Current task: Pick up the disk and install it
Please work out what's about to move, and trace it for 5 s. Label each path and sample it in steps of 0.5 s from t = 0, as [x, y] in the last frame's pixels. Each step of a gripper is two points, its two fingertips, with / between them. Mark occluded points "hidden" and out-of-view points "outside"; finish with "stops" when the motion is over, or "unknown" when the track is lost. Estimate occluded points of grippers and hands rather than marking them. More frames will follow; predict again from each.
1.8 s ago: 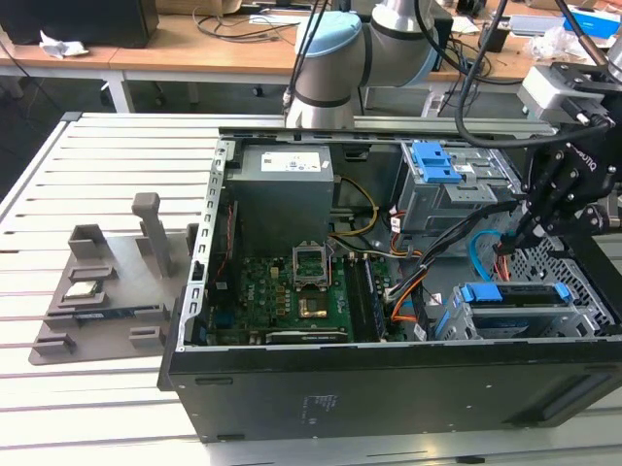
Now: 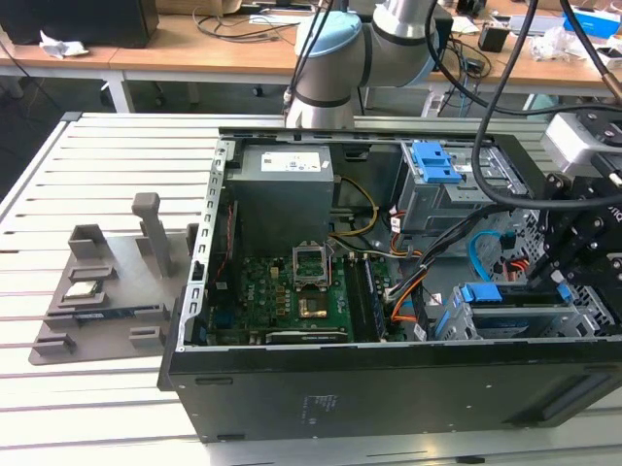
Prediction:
black robot gripper: [526, 278]/[531, 284] [524, 279]/[530, 287] [523, 279]/[531, 290] [529, 261]/[536, 272] [539, 238]/[547, 249] [545, 232]/[552, 242] [547, 229]/[554, 240] [540, 219]/[558, 248] [528, 219]/[545, 247] [504, 224]/[518, 249] [492, 230]/[505, 254]

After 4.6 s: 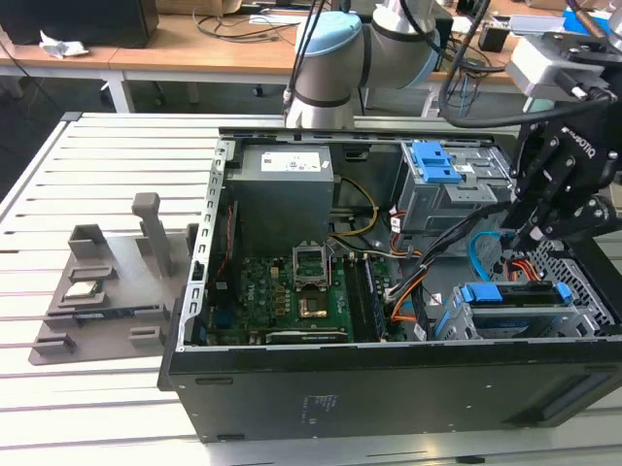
blue SATA data cable: [485, 249] [485, 249] [484, 251] [487, 254] [491, 258] [495, 260] [497, 261] stops
black robot gripper: [500, 225]/[513, 249] [490, 231]/[502, 255] [492, 239]/[499, 249] [496, 249]/[502, 258] [501, 262]/[507, 271] [506, 270]/[511, 279] [507, 275]/[513, 283] [508, 275]/[514, 284] [511, 265]/[518, 274] [514, 254]/[521, 264] [517, 243]/[525, 254]

